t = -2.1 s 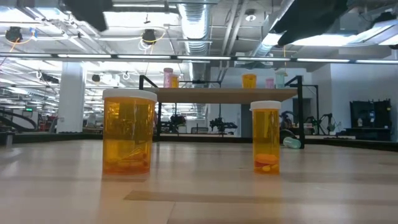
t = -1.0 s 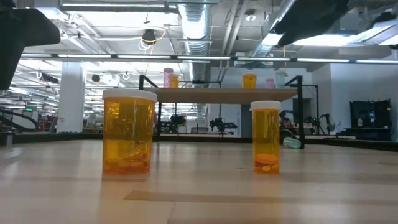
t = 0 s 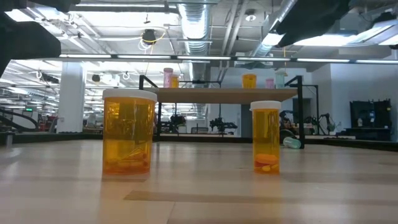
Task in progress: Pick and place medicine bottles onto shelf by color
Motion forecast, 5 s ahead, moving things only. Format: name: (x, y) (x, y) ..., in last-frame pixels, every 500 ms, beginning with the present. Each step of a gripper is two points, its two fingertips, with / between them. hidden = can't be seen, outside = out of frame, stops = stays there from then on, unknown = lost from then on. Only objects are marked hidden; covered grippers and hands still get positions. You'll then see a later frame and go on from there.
pink pill bottle: hidden (8, 121) (146, 39) (170, 44) (187, 55) (190, 72) (190, 78) (189, 81) (189, 83) stops
robot's left gripper: outside (19, 99)/outside (146, 30)/(142, 26) (181, 35)/(181, 33) (188, 48)/(189, 47) (188, 70)/(188, 69) (192, 70)/(193, 68) (189, 77)/(190, 76) (188, 83)/(190, 80) (188, 79)/(190, 77) (189, 63)/(191, 62)

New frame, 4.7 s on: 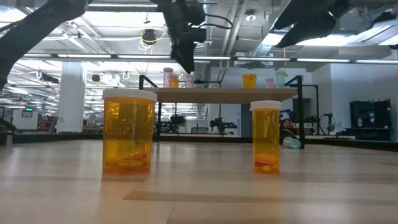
robot's left gripper: (189, 74)/(192, 72) (191, 46)/(194, 43) (207, 9)/(208, 4) outside outside outside outside stops
robot's right gripper: (276, 28)/(279, 45) (281, 41)/(287, 56) (288, 97)/(303, 95) (293, 122)/(313, 112) (287, 120)/(309, 125) (270, 125)/(294, 129) (269, 131)/(293, 132) (276, 135)/(300, 134) (278, 135)/(302, 134) (277, 138)/(301, 138) (285, 142)/(304, 142)

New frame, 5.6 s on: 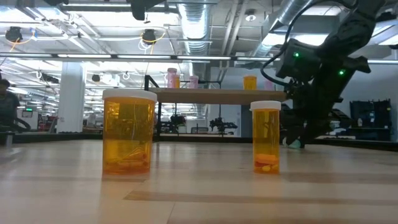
teal pill bottle: (292, 143) (290, 142) (288, 127) (264, 44) (262, 23) (260, 6) (257, 4) hidden (262, 1) stops
robot's left gripper: outside outside outside outside (217, 6)/outside (241, 9)/outside (245, 1)/outside outside outside outside outside
robot's right gripper: (286, 142)/(297, 142) (288, 143)/(295, 143) (290, 125)/(295, 128) (273, 40)/(274, 50) (265, 6)/(264, 17) (267, 3)/(266, 14) (267, 0)/(266, 12) outside/(264, 0) outside/(259, 6) outside/(259, 8) outside/(265, 13)

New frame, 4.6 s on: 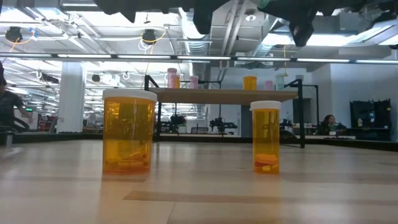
teal pill bottle: (262, 1) (258, 1) (217, 41) (203, 60) (195, 74) (194, 82) stops
robot's left gripper: outside outside (218, 35)/(221, 32) (207, 57)/(209, 55) (198, 69)/(201, 67) (196, 76)/(199, 75) (196, 76)/(202, 73) (206, 35)/(208, 28) (179, 20)/(168, 9) (159, 58)/(139, 39) (154, 74)/(113, 44)
robot's right gripper: outside/(258, 10) outside/(269, 11) outside/(283, 3) outside/(282, 6) outside/(283, 9) outside/(283, 9) outside/(283, 10) outside/(283, 10) outside outside outside

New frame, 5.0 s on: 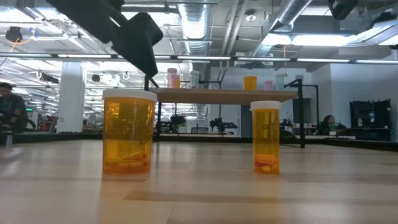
wide amber pill bottle: (128, 131) (128, 131) (135, 123) (172, 79) (208, 35) (223, 32) (223, 57) (221, 76) (220, 84) stops
robot's left gripper: (154, 74)/(113, 44) (148, 110)/(104, 88) (149, 118)/(124, 109) (178, 89)/(164, 80) (225, 13)/(226, 8) (217, 31)/(221, 26) (226, 51)/(230, 47) (219, 74)/(224, 71) (219, 83)/(223, 80) (219, 81)/(224, 77) (217, 78)/(225, 72)

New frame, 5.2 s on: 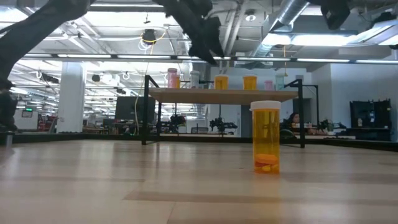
robot's left gripper: (216, 65)/(223, 58) (219, 18)/(220, 8) (214, 23)/(212, 10) (232, 9)/outside outside outside outside (109, 2)/outside (108, 31)/(97, 18) (104, 86)/(100, 79) (103, 90)/(108, 83)
robot's right gripper: outside outside outside outside outside/(342, 12) outside outside outside outside outside outside

